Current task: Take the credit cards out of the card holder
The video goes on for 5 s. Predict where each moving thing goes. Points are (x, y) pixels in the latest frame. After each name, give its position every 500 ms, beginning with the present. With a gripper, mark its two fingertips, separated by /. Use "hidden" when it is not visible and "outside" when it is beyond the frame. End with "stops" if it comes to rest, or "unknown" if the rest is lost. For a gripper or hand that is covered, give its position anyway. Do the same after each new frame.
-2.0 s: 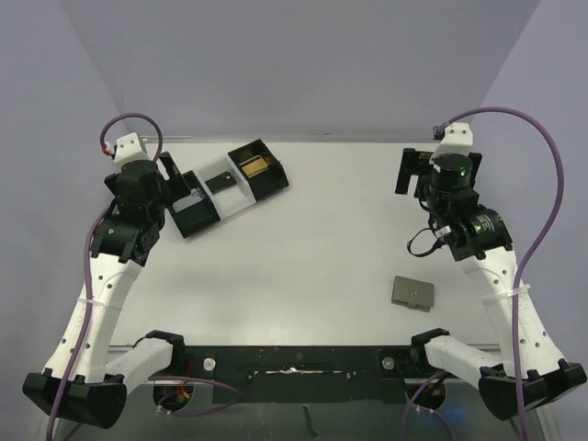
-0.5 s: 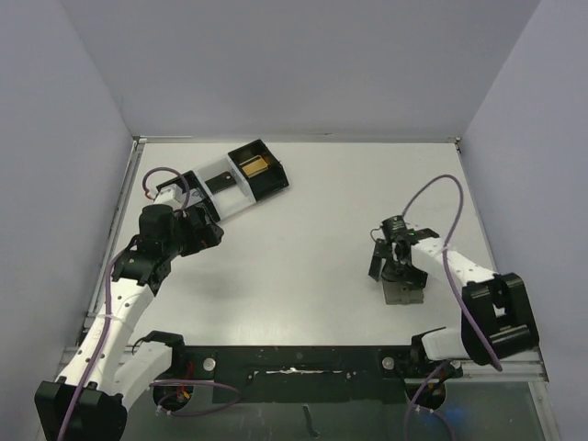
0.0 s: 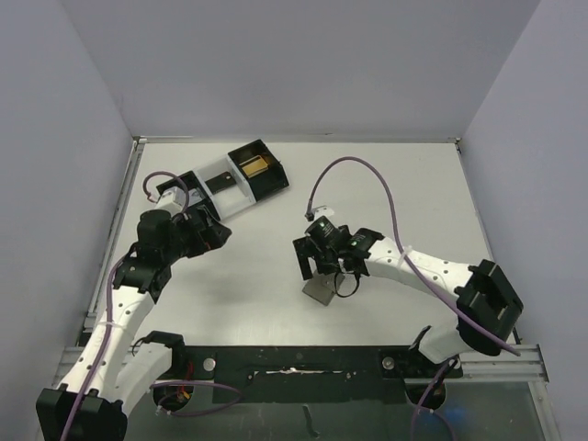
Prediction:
black and white three-bin tray: (223, 188) (223, 188) (223, 188) (223, 188) (223, 188) (223, 188) (223, 188) (223, 188) (224, 188) (261, 195) (291, 207)
gold credit card: (254, 166) (254, 166) (254, 166) (254, 166) (254, 166) (254, 166) (254, 166) (255, 166) (255, 166) (296, 180) (328, 197)
black credit card: (220, 182) (220, 182) (220, 182) (220, 182) hidden hidden hidden (221, 182) (222, 182) (259, 190) (290, 200)
silver credit card: (187, 199) (187, 199) (187, 199) (187, 199) hidden hidden hidden (187, 199) (187, 199) (222, 200) hidden
robot's left gripper: (205, 238)/(230, 230) (266, 256)/(284, 252) (301, 275)/(311, 275) (305, 297)/(308, 297) (262, 247)/(277, 243) (220, 194)/(237, 186) (202, 198)/(217, 190) (205, 201)/(214, 197) (210, 200)/(216, 198) (242, 205)/(248, 203) (270, 214)/(275, 213)
robot's right gripper: (306, 270)/(336, 261) (334, 271)/(363, 280) (328, 267)/(351, 276) (307, 275)/(330, 278) (324, 250)/(354, 255) (337, 251)/(366, 261) (340, 254)/(369, 264) (340, 257)/(370, 266) (340, 257)/(370, 266) (340, 261)/(370, 269) (344, 262)/(373, 273)

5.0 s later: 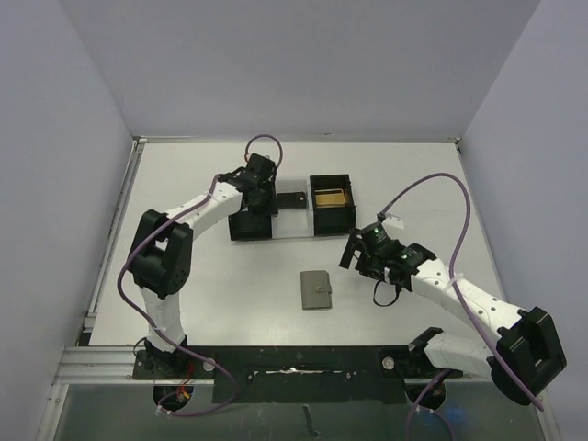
robot's left gripper: (271, 215)/(276, 214) (274, 218)/(286, 216) (249, 220)/(270, 214) (236, 247)/(250, 237) (253, 262)/(267, 255) (264, 270)/(277, 265) (282, 283)/(296, 279) (303, 290)/(311, 288) stops
robot's right gripper: (344, 262)/(373, 273) (339, 265)/(367, 274) (320, 271)/(348, 275) (310, 279)/(336, 281) (310, 282)/(330, 283) (316, 288)/(326, 289) (318, 285)/(325, 288) (319, 284)/(324, 287) (323, 283)/(331, 286) (318, 274)/(333, 278) (325, 284)/(336, 286)

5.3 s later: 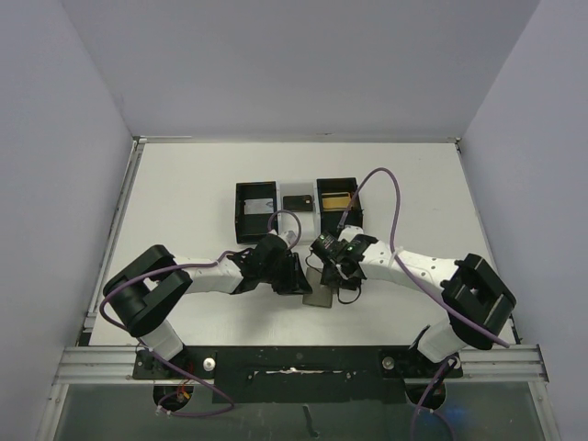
grey card holder: (319, 288) (317, 288) (315, 287) (303, 284) (283, 280) (266, 283) (276, 286) (284, 287) (280, 285) (280, 286) (285, 286)
robot's left gripper: (306, 291)/(311, 290) (305, 291)/(309, 290) (303, 290)/(308, 289) (293, 277)/(303, 276) (259, 269)/(272, 265) (254, 275)/(268, 270) (255, 278)/(270, 274) (263, 285)/(278, 281) (260, 277)/(274, 274) (285, 286)/(290, 285) (296, 292)/(299, 292)
robot's right gripper: (331, 283)/(341, 286) (337, 285)/(346, 287) (338, 287)/(341, 288) (327, 278)/(327, 279) (290, 266)/(290, 266) (275, 267)/(275, 267) (307, 279)/(308, 280) (315, 285)/(316, 285) (317, 279)/(318, 279) (319, 281)/(320, 281) (314, 267)/(323, 269)

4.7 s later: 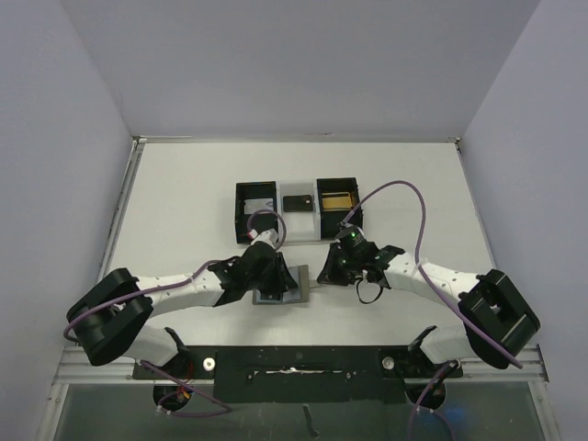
robot's left gripper: (293, 287)/(297, 286) (296, 293)/(299, 292) (295, 290)/(298, 289) (290, 292)/(293, 291) (290, 293)/(293, 292) (273, 283)/(280, 281) (260, 287)/(270, 284) (263, 292)/(269, 290) stops
robot's right gripper: (320, 280)/(321, 280) (309, 260)/(314, 261) (293, 269)/(296, 270) (290, 267)/(293, 268) (284, 270)/(287, 270) (292, 277)/(295, 278) (291, 279)/(296, 280) (285, 281)/(290, 282) stops

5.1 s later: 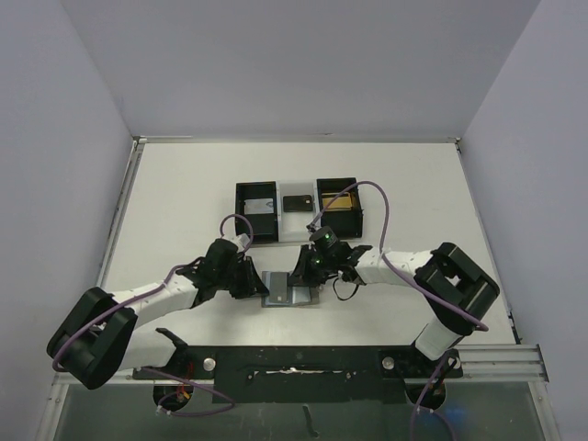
black credit card: (279, 288) (280, 288) (280, 288) (281, 288) (285, 288) (288, 288) (292, 288) (296, 288) stops
robot's left gripper: (267, 292)/(268, 292) (266, 294)/(267, 294) (263, 292)/(269, 291) (273, 284)/(277, 283) (277, 286)/(279, 286) (278, 286)/(280, 286) (278, 286)/(280, 286) (278, 283)/(285, 282) (288, 288)/(288, 288) stops
robot's right gripper: (289, 283)/(289, 283) (291, 281)/(291, 281) (292, 281)/(294, 282) (290, 282)/(294, 283) (290, 283)/(294, 284) (294, 283)/(294, 283) (301, 283)/(301, 283) (304, 284)/(304, 284) (304, 285)/(305, 285) (300, 285)/(304, 287) (296, 283)/(297, 284)

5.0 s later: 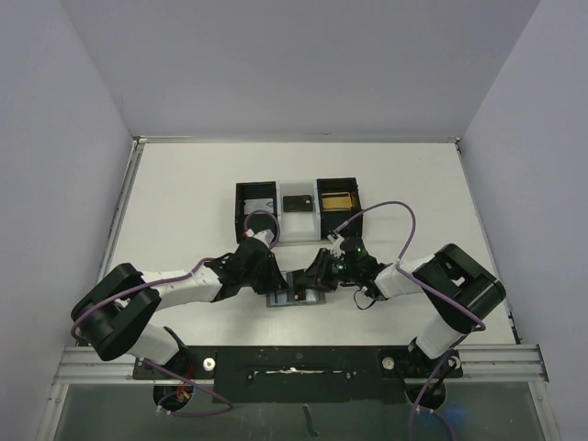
black credit card: (300, 286) (302, 283) (311, 273) (310, 272) hidden hidden hidden hidden hidden hidden hidden
robot's left gripper: (288, 288)/(288, 288) (288, 288)/(288, 288) (285, 289)/(287, 289) (272, 287)/(281, 286) (243, 269)/(262, 265) (218, 247)/(241, 244) (211, 246)/(235, 245) stops
robot's right gripper: (296, 283)/(297, 284) (302, 281)/(302, 281) (312, 271)/(312, 271) (308, 270)/(308, 270) (316, 253)/(316, 253) (320, 225)/(320, 225) (307, 199)/(307, 199) (297, 195)/(297, 195) (298, 195)/(298, 194) (299, 205)/(302, 194) (299, 206)/(304, 187)

